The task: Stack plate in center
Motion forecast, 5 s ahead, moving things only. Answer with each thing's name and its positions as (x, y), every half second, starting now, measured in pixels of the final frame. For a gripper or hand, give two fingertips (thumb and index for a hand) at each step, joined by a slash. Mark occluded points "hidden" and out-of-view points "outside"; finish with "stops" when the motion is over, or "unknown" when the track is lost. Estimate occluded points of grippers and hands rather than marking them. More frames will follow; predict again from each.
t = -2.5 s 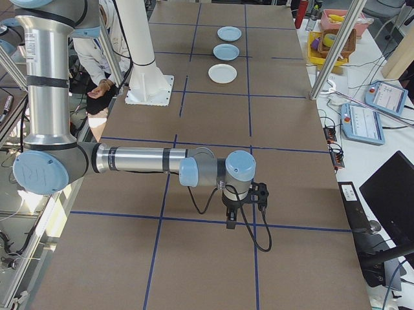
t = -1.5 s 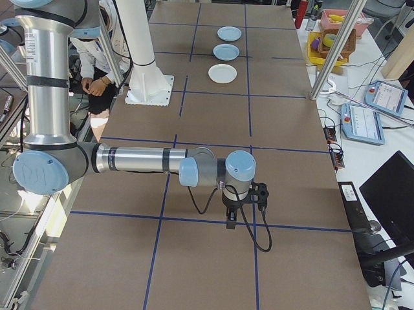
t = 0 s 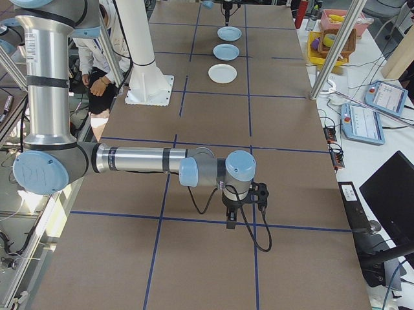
light blue plate: (229, 34) (228, 34) (228, 34) (227, 34) (225, 34) (231, 28) (231, 34) (229, 42) (228, 48) stops
left gripper: (227, 26)/(227, 24) (227, 27)/(227, 25) (227, 28)/(227, 26) (226, 29)/(226, 27) (224, 27)/(224, 26) (229, 22)/(229, 21) (229, 28)/(229, 26) (227, 36)/(227, 34) (226, 43)/(226, 41) (227, 47)/(225, 45) (228, 50)/(225, 48)
hand on the left: (89, 82)/(87, 87) (89, 80)/(87, 85) (89, 78)/(87, 83) (90, 76)/(87, 81) (90, 77)/(87, 82) (88, 90)/(86, 95) (88, 92)/(85, 97) (87, 90)/(85, 95) (88, 91)/(85, 95) (91, 93)/(89, 98) (94, 95)/(92, 101)
hand on the right: (92, 87)/(91, 92) (93, 87)/(91, 92) (93, 87)/(91, 92) (94, 87)/(92, 92) (93, 87)/(91, 92) (94, 87)/(92, 92) (94, 87)/(92, 92) (94, 87)/(92, 92) (95, 88)/(93, 94) (96, 91)/(95, 98) (96, 95)/(96, 101)

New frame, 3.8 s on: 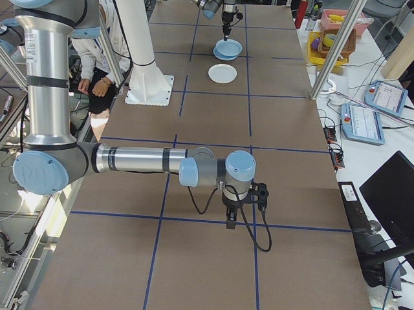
white plate: (223, 74) (223, 74) (223, 74) (223, 74) (223, 74) (223, 74) (223, 74) (224, 72) (230, 63) (229, 56) (227, 50)
left gripper: (226, 41)/(226, 39) (227, 45)/(225, 43) (228, 49)/(225, 47) (229, 53)/(224, 51) (226, 60)/(221, 58) (223, 66)/(220, 63) (221, 67)/(219, 65) (220, 66)/(220, 64) (226, 56)/(226, 54) (226, 50)/(226, 48) (224, 44)/(224, 42)
hand on the left: (87, 90)/(84, 94) (90, 92)/(88, 97) (93, 94)/(91, 100) (96, 97)/(94, 103) stops
hand on the right: (94, 87)/(92, 92) (95, 90)/(94, 96) (96, 94)/(96, 100) stops

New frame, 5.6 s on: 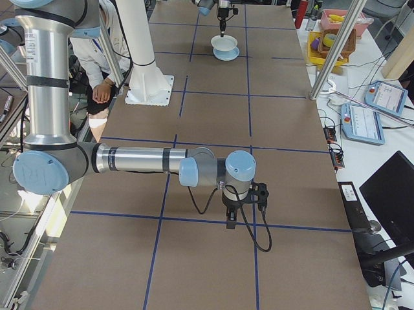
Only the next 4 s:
white plate: (224, 43) (225, 47) (226, 51) stops
left gripper: (222, 37)/(222, 36) (224, 38)/(223, 36) (225, 38)/(224, 35) (227, 29)/(226, 27) (229, 21)/(228, 18) (230, 13)/(230, 10) outside outside outside

